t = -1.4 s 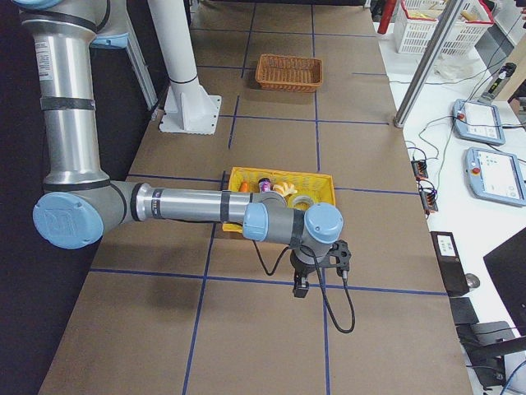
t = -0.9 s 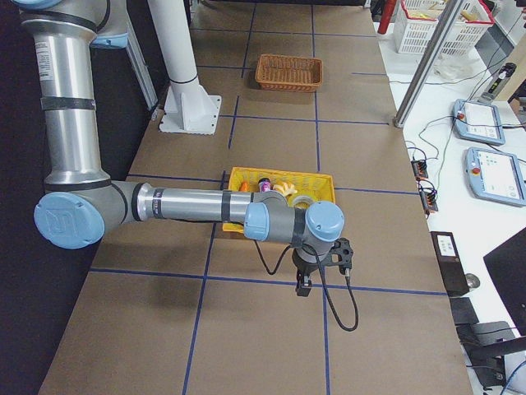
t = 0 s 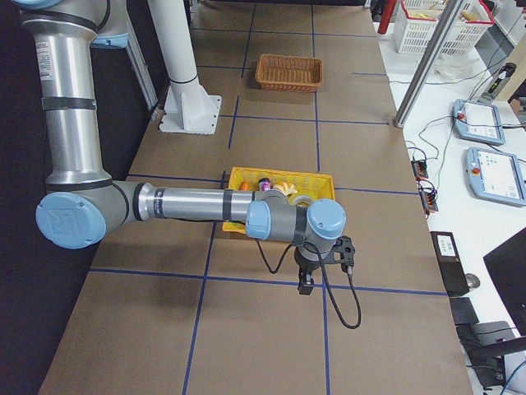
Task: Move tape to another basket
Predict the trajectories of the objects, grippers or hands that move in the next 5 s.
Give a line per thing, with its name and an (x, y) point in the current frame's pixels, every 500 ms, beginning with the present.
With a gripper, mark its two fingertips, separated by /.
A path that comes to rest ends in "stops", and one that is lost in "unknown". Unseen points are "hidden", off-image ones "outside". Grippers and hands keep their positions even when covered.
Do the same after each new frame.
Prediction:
yellow tape roll: (302, 204) hidden hidden (302, 204) (302, 204) (302, 204) (302, 204) (303, 204) (308, 203) (312, 203) (317, 194)
robot's right gripper: (301, 258)/(302, 288) (304, 257)/(305, 286) (314, 248)/(317, 277) (324, 233)/(327, 261) (323, 207)/(324, 231) (320, 198)/(319, 220) (312, 199)/(314, 219) (306, 204)/(307, 224) (304, 209)/(305, 226) (305, 217)/(305, 221) (316, 203)/(316, 208)

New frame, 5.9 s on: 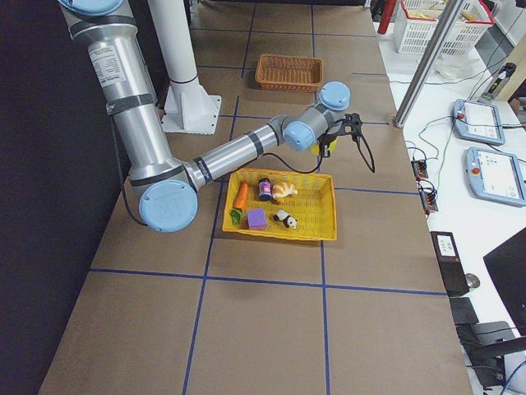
yellow tape roll: (324, 146) (311, 126) (298, 107) (285, 88) (275, 69) (266, 55) (261, 50) (255, 44) (253, 42) stops
robot's left gripper: outside (306, 7)/(304, 14) (302, 26)/(304, 27) (296, 32)/(301, 26) (289, 32)/(297, 20) (281, 33)/(290, 17) (270, 33)/(280, 16) (261, 34)/(271, 17) (259, 35)/(269, 18) stops
robot's right gripper: (321, 148)/(321, 153) (305, 118)/(305, 122) (292, 114)/(291, 119) (282, 100)/(281, 105) (273, 79)/(272, 84) (263, 58)/(262, 63) (258, 53)/(257, 58) (254, 53)/(253, 58) (251, 50)/(250, 55) stops

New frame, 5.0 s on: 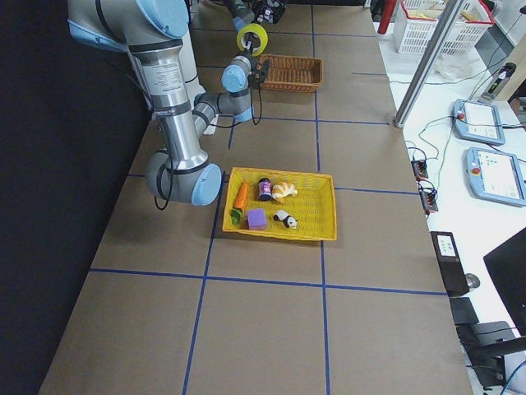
yellow tape roll: (252, 39) (254, 38) (255, 37) (257, 35) (265, 37) (277, 42) hidden (288, 67) (288, 68) (288, 71) (288, 73)
robot's left gripper: (256, 38)/(266, 21) (256, 38)/(265, 22) (259, 35)/(261, 31) (259, 34)/(261, 30) (272, 29)/(274, 25) (281, 42)/(283, 40) (286, 55)/(287, 54) (289, 65)/(289, 65) (288, 73)/(288, 74) (286, 66)/(286, 71) (286, 46)/(284, 55)
robot's right gripper: (251, 49)/(250, 53) (251, 48)/(250, 53) (251, 44)/(248, 56) (252, 39)/(247, 60) (261, 43)/(255, 64) (289, 63)/(284, 85) (309, 89)/(308, 110) (311, 123)/(316, 140) (309, 134)/(315, 153) (305, 146)/(311, 167) (297, 183)/(305, 205)

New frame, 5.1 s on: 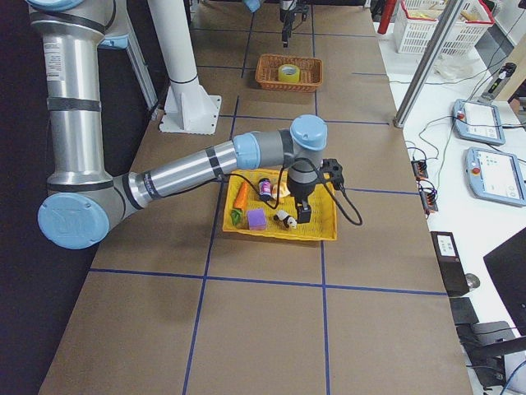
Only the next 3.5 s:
robot's left gripper: (289, 39)/(286, 48) (296, 19)/(293, 27) (299, 3)/(296, 10) outside/(295, 3) stops
robot's right gripper: (295, 196)/(301, 220) (285, 235)/(289, 265) (283, 240)/(286, 270) (281, 244)/(283, 275) (281, 260)/(282, 291) (285, 259)/(285, 290) stops

